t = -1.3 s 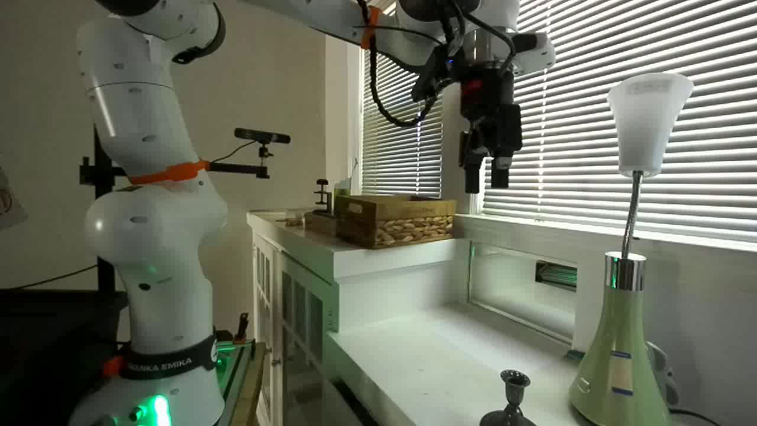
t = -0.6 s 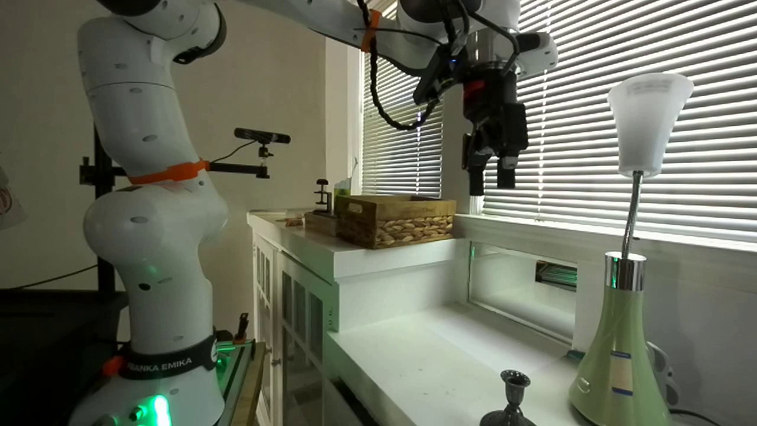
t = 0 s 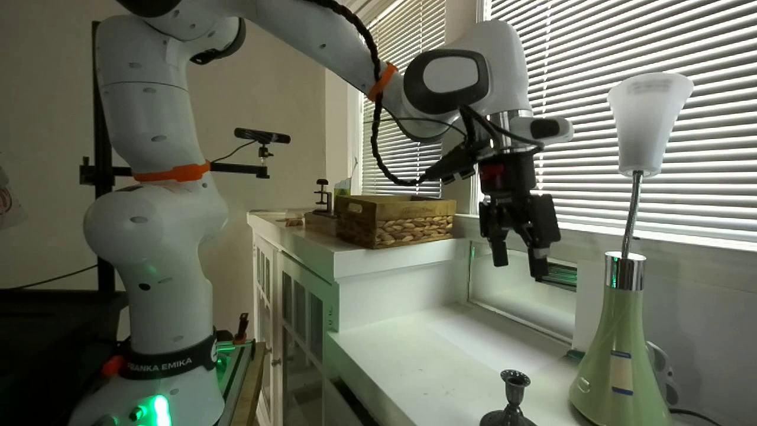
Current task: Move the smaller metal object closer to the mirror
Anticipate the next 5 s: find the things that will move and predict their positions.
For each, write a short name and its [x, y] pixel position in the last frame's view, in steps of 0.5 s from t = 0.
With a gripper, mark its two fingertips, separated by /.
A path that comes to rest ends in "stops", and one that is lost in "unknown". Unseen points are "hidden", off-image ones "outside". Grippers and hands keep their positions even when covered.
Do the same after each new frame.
dark metal candlestick holder: [510, 409] [510, 409] [510, 409] [510, 409] [510, 409] [510, 409] [510, 409] [508, 406] [510, 393] [512, 373] [510, 357]
gripper: [538, 274]/[501, 266] [513, 333]/[481, 305] [506, 367]/[474, 331] [509, 368]/[477, 332] [522, 391]/[491, 351] [532, 407]/[502, 366] [531, 407]/[504, 370] [525, 401]/[512, 383] [520, 390]/[509, 375] [525, 356]/[512, 346] [520, 341]/[506, 334]

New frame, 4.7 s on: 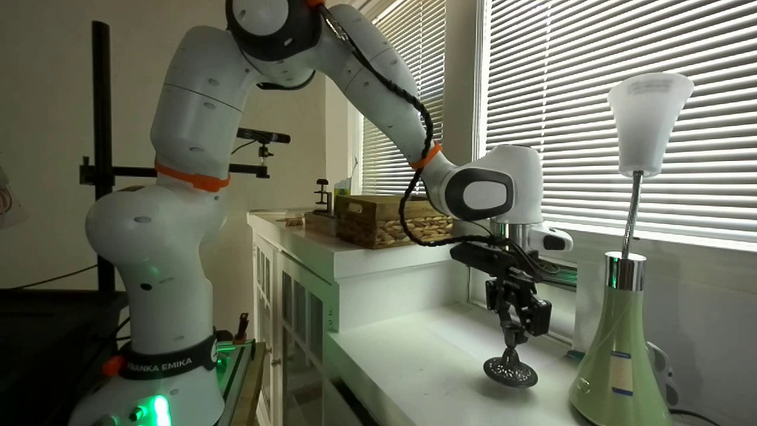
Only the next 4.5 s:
dark metal candlestick holder: [511, 362] [509, 352] [518, 347] stops
gripper: [521, 346]/[508, 338] [519, 337]/[505, 330] [527, 331]/[514, 326] [533, 332]/[520, 326] [534, 330]/[520, 325] [537, 331]/[517, 323] [539, 326]/[506, 312] [536, 313]/[504, 304] [510, 293]/[483, 286] [485, 256]/[464, 247]

